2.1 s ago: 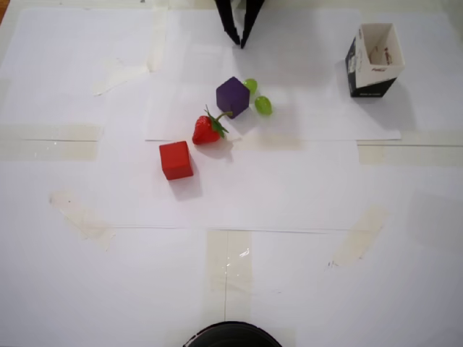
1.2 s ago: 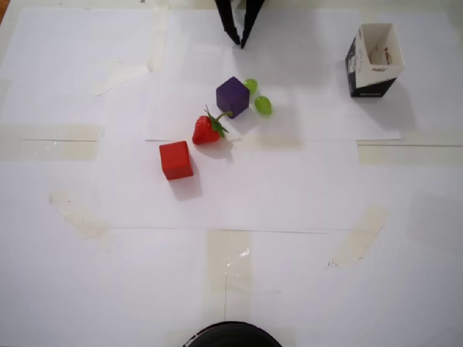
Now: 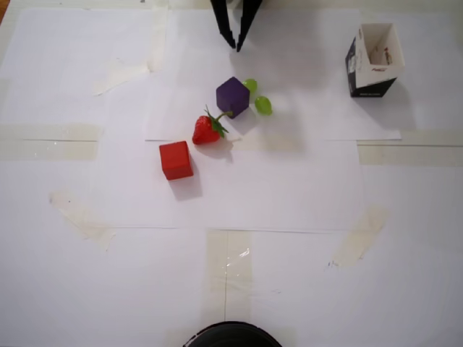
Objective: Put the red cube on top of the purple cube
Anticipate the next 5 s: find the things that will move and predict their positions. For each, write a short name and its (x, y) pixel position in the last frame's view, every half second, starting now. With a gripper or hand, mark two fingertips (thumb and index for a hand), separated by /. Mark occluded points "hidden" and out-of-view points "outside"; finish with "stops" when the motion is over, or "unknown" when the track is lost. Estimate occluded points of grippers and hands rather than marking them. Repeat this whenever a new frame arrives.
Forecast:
black robot gripper: (234, 48)/(238, 51) (206, 27)/(211, 31) (168, 48)/(174, 52) (162, 83)/(169, 86) (176, 108)/(186, 110) (167, 127)/(194, 127) (145, 144)/(202, 138) (143, 153)/(203, 145) (152, 160)/(203, 152) (159, 162)/(203, 154) (165, 163)/(203, 155)

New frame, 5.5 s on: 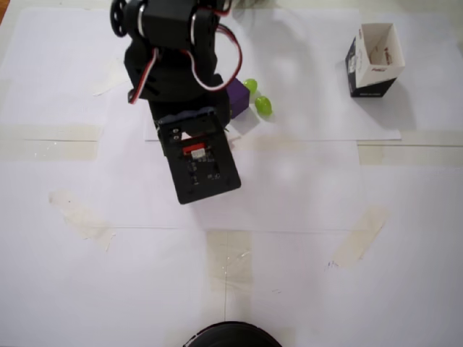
red cube: (187, 157) (185, 145) (188, 101) (216, 51) (243, 45) (242, 68) (235, 77) stops
black robot gripper: (171, 163)/(203, 155) (169, 151)/(202, 143) (167, 109)/(205, 98) (194, 63)/(231, 40) (222, 59)/(251, 33) (223, 81)/(249, 56) (217, 89)/(244, 66) (216, 90)/(242, 68) (218, 93)/(244, 69) (215, 94)/(244, 70) (203, 99)/(246, 71)

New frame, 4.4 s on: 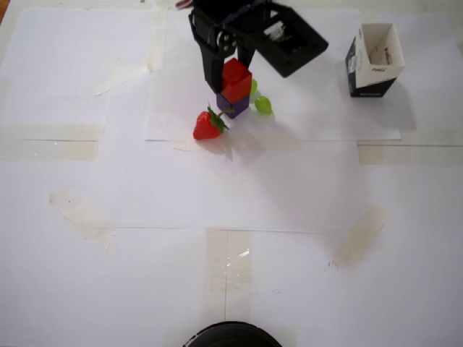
black robot gripper: (218, 93)/(244, 69) (205, 98)/(245, 71) (195, 101)/(250, 74) (191, 87)/(254, 63) outside outside outside (241, 56)/(246, 60) stops
human hand: outside outside outside outside outside outside outside outside (278, 32)/(231, 66) (259, 89)/(234, 105) (270, 123)/(249, 136)

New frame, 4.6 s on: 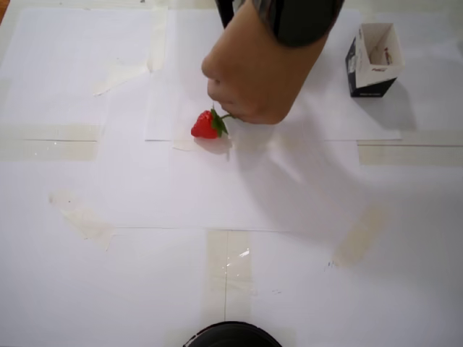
purple cube: hidden hidden hidden hidden hidden hidden (295, 49) (280, 82) stops
black robot gripper: (239, 54)/(244, 58) (239, 54)/(244, 58) (239, 54)/(243, 58) (239, 54)/(243, 58) (239, 54)/(243, 58) (239, 55)/(243, 59) (241, 55)/(245, 59) (246, 56)/(251, 59) (258, 60)/(263, 63) (270, 64)/(275, 67) (293, 91)/(299, 94)
human hand: (255, 103)/(234, 114) (274, 128)/(253, 141) (293, 153)/(271, 168) (312, 154)/(278, 175) (327, 126)/(282, 152) (319, 59)/(302, 77) (332, 36)/(311, 54) (400, 17)/(367, 46) outside outside outside

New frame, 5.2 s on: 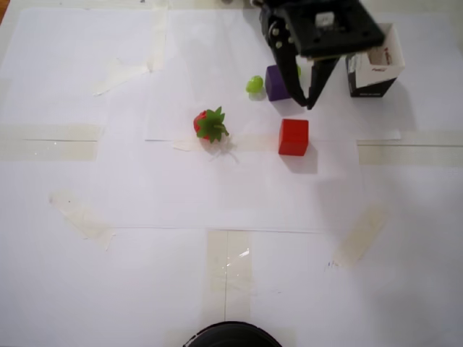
red cube: (293, 137) (293, 137) (293, 137) (298, 137) (299, 129) (296, 114) (287, 84) (279, 60) (278, 63) (282, 66) (286, 66)
black robot gripper: (303, 106)/(310, 108) (274, 131)/(320, 129) (267, 142)/(318, 140) (277, 147)/(318, 145) (281, 141)/(316, 136) (279, 127)/(313, 116) (270, 97)/(304, 85) (261, 73)/(295, 63) (261, 75)/(294, 67) (265, 77)/(298, 70) (267, 76)/(303, 70)

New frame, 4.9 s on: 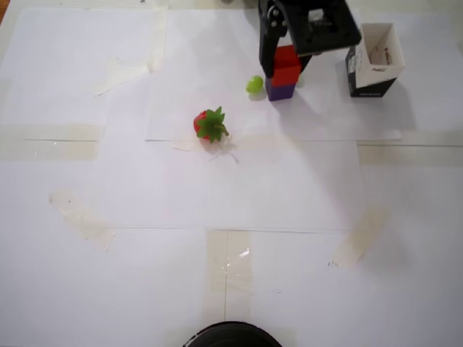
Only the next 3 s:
black robot gripper: (269, 77)/(302, 70) (257, 72)/(306, 68) (245, 66)/(310, 65) (236, 62)/(313, 64) outside outside (239, 4)/(244, 8)

